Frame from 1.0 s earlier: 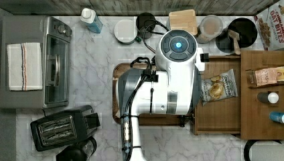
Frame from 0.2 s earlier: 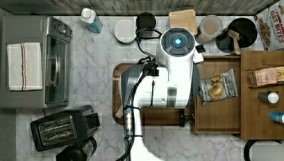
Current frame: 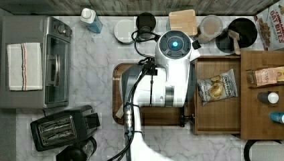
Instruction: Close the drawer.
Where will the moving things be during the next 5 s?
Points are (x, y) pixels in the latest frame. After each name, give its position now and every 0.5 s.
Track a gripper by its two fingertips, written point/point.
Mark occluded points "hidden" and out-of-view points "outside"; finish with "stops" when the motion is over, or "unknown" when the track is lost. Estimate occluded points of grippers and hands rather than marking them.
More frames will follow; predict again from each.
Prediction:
wooden drawer with black handle: (216, 94) (216, 94) (216, 94) (216, 94) (216, 94) (217, 94) (220, 94) (226, 94) (235, 94) (253, 94) (259, 94)
bag of potato chips: (218, 88) (218, 88) (218, 88) (218, 88) (218, 88) (218, 88) (222, 87) (227, 88) (236, 88) hidden hidden
gripper: (168, 72)/(164, 70) (169, 73)/(165, 72) (168, 80)/(164, 80) (163, 87)/(160, 87) (163, 90)/(160, 90) (169, 92)/(165, 92) (179, 94)/(176, 94) (189, 92)/(186, 92) (198, 91)/(194, 91) (215, 91)/(212, 91) (223, 91)/(220, 92)

